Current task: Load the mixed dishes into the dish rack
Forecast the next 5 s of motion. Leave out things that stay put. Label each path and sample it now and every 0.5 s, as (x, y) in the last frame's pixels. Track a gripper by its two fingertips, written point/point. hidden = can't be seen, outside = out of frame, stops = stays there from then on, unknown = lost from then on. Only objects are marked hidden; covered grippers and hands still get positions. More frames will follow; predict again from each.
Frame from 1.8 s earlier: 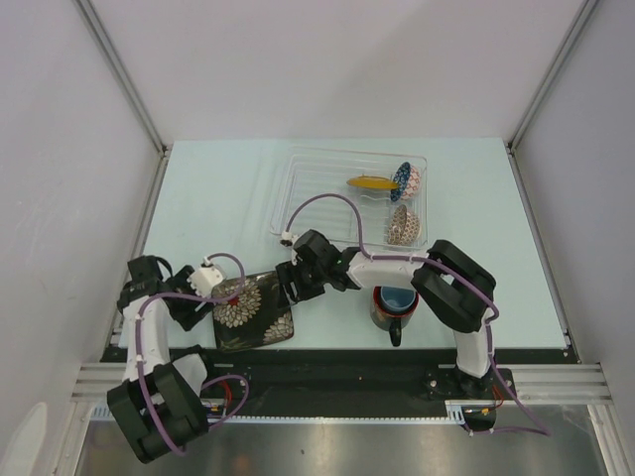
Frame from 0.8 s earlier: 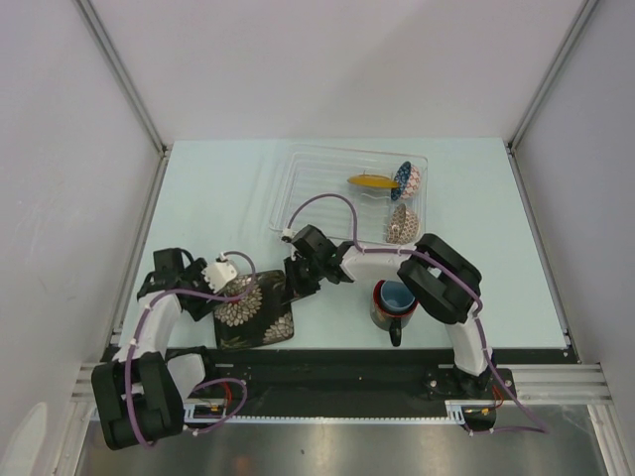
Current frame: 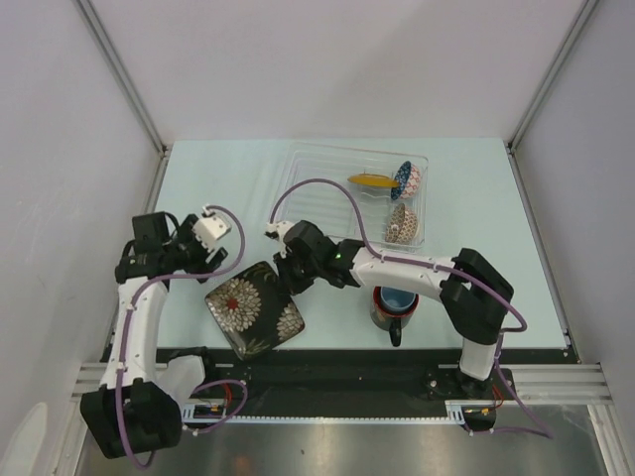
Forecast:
black square floral plate: (255, 309) (282, 250) (316, 200) (337, 170) hidden hidden hidden hidden hidden (364, 198) (366, 187)
robot's left gripper: (202, 243)/(220, 264) (192, 225)/(213, 242) (196, 235)/(216, 251) stops
robot's right gripper: (282, 288)/(282, 288) (305, 230)/(305, 230) (317, 196)/(317, 196) (369, 136)/(369, 136) (378, 164)/(378, 164) (380, 166)/(380, 166) (372, 179)/(372, 179) (362, 187)/(362, 187) (361, 185)/(361, 185) (360, 183)/(360, 183) (364, 174)/(364, 174)

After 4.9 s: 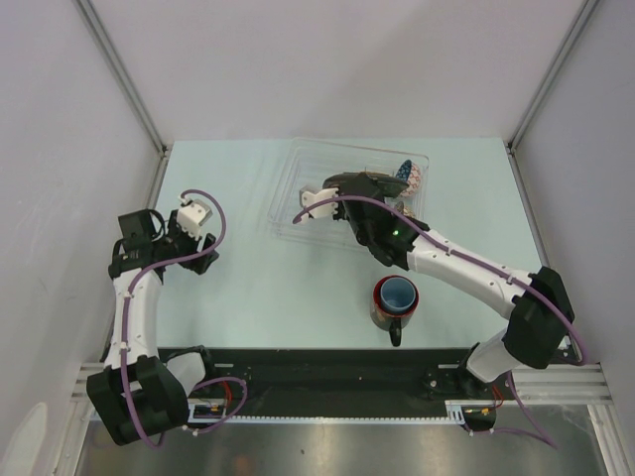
black square floral plate: (365, 187) (369, 187) (373, 193) (368, 199) (368, 200) (370, 200) (369, 199) (378, 196) (397, 200) stops
brown patterned bowl: (401, 222) (401, 222) (401, 222) (404, 221) (405, 221) (408, 220) (408, 219) (412, 217) (417, 216) stops
robot's right gripper: (362, 174)/(362, 174) (368, 173)/(368, 173) (370, 181)/(370, 181) (365, 188)/(365, 188) (365, 190)/(365, 190) (368, 191)/(368, 191) (364, 189)/(364, 189) (372, 185)/(372, 185) (394, 190)/(394, 190) (392, 196)/(392, 191) (391, 207)/(398, 178)

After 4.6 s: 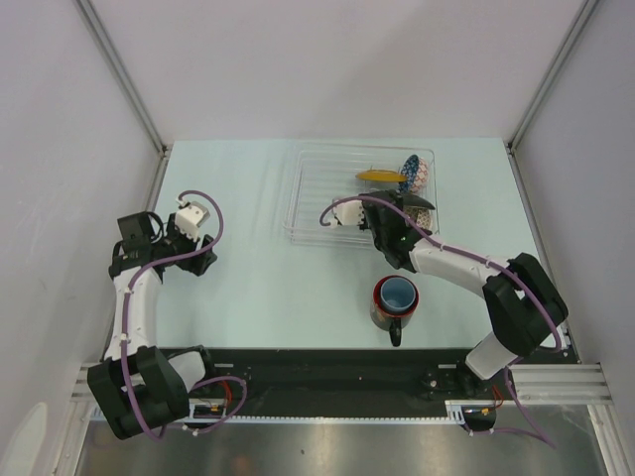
robot's left gripper: (196, 243)/(216, 256) (193, 237)/(213, 250) (192, 234)/(212, 248) (198, 224)/(219, 240) (242, 221)/(259, 238) (264, 188)/(282, 198) (281, 206)/(298, 216) (284, 225)/(300, 238) (279, 227)/(295, 241) stops
robot's right gripper: (391, 199)/(393, 190) (390, 208)/(398, 178) (400, 182)/(427, 157) (413, 205)/(442, 198) (405, 282)/(414, 281) (393, 297)/(410, 296) (396, 303)/(414, 302) (399, 311)/(416, 310) (394, 305)/(410, 304) (397, 302)/(412, 301) (399, 296)/(413, 295)

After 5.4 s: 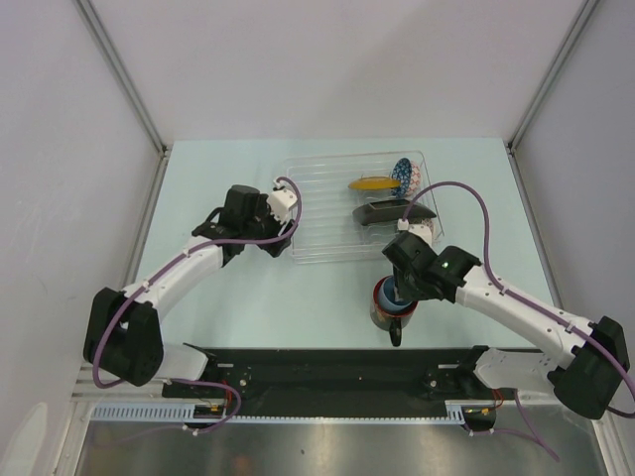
light blue cup: (396, 296) (395, 296) (393, 296) (393, 296) (393, 296) (393, 296) (391, 296) (381, 268) (341, 231) (312, 205) (296, 197)
robot's left gripper: (273, 227)/(290, 243) (273, 227)/(290, 243) (273, 227)/(290, 243) (273, 227)/(290, 243) (273, 227)/(290, 243) (273, 227)/(289, 243) (267, 231)/(283, 248) (270, 216)/(287, 234) (275, 175)/(291, 197) (291, 194)/(294, 204) (287, 194)/(287, 202)
robot's right gripper: (400, 294)/(413, 293) (395, 297)/(412, 296) (391, 293)/(408, 292) (392, 290)/(410, 290) (395, 290)/(413, 289) (395, 294)/(410, 293) (402, 297)/(402, 297) (397, 275)/(397, 275) (353, 221)/(353, 221) (320, 207)/(320, 207) (303, 198)/(303, 198)

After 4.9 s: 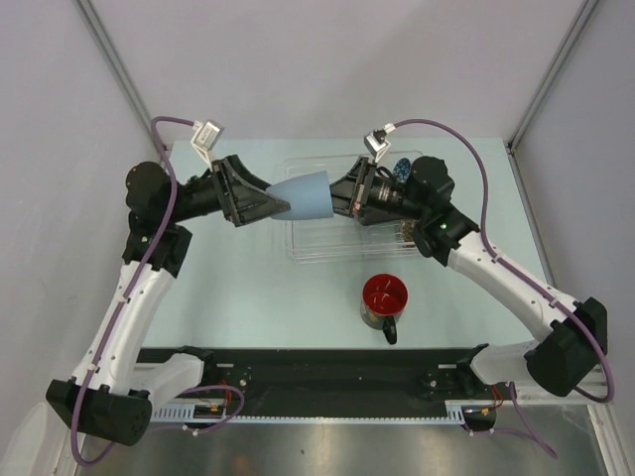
light blue cup: (300, 197) (285, 196) (287, 193) (277, 151) (301, 167) (314, 182) (316, 190) (313, 194) (311, 197) stops
robot's left gripper: (290, 195)/(290, 203) (286, 194)/(286, 199) (286, 190)/(287, 193) (270, 129)/(283, 144) (291, 159)/(311, 170) (304, 175)/(323, 188) (308, 185)/(325, 197) (304, 191)/(320, 204) (301, 185)/(322, 203) (300, 179)/(322, 198) (290, 151)/(312, 174)
robot's right gripper: (308, 199)/(308, 199) (289, 200)/(289, 200) (292, 196)/(293, 197) (396, 167)/(406, 184) (422, 185)/(446, 189) (424, 195)/(451, 201) (429, 200)/(458, 207) (428, 203)/(456, 211) (421, 208)/(448, 215) (419, 211)/(446, 218) (418, 214)/(446, 220)

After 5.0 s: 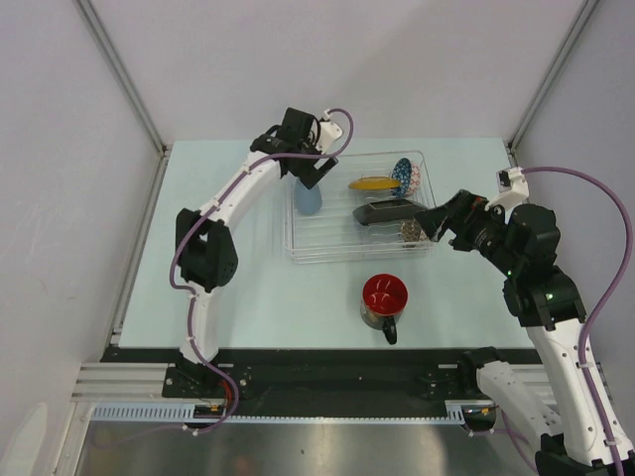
black skull mug with red interior: (384, 304) (384, 304) (384, 304) (384, 304) (381, 304) (374, 299) (344, 268) (337, 201) (325, 167) (298, 174) (286, 160)
robot's left gripper: (292, 155)/(313, 178) (278, 168)/(303, 193) (262, 207)/(288, 232) (257, 214)/(283, 239) (252, 214)/(280, 239) (247, 213)/(276, 236) (245, 187)/(275, 213) (264, 191)/(276, 221) (281, 214)/(283, 225) (285, 204)/(290, 216) (287, 195)/(293, 203)
robot's right gripper: (417, 214)/(445, 219) (382, 280)/(413, 277) (402, 299)/(429, 298) (400, 292)/(426, 294) (388, 293)/(405, 293) (393, 296)/(395, 296) (360, 256)/(361, 256) (334, 167)/(334, 168) (323, 162)/(323, 162) (303, 162)/(304, 162) (296, 153)/(297, 154)

